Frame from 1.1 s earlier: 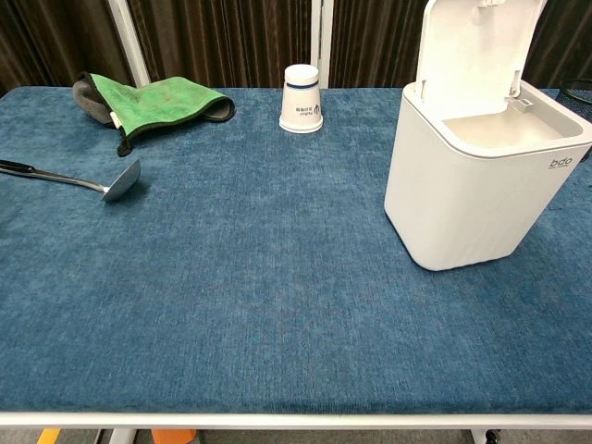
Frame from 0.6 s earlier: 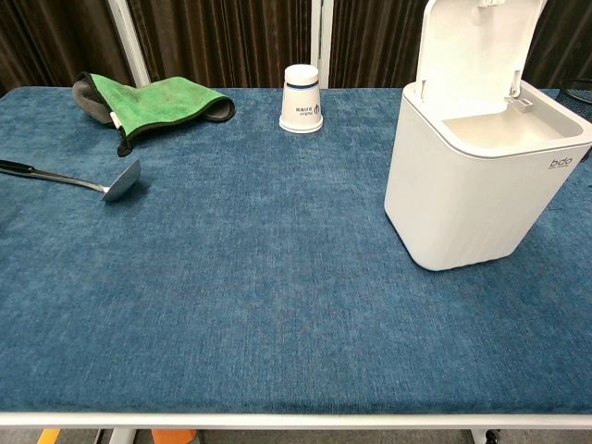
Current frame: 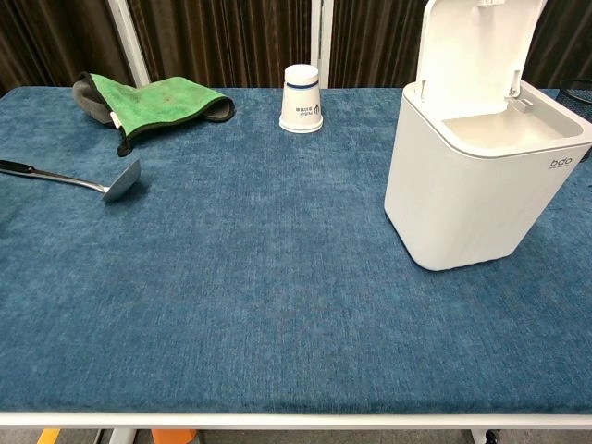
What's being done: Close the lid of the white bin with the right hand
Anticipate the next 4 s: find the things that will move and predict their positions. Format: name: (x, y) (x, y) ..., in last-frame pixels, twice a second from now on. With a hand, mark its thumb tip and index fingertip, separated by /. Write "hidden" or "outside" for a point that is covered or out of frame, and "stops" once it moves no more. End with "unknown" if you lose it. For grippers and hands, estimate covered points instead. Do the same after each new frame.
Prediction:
white bin lid: (475, 52) (475, 52) (475, 52) (482, 54) (492, 71) (494, 106) (492, 113) stops
black robot hand: outside outside outside (551, 45)/(521, 11) (563, 77)/(520, 27) (517, 114)/(503, 84) (502, 124)/(496, 102) outside outside

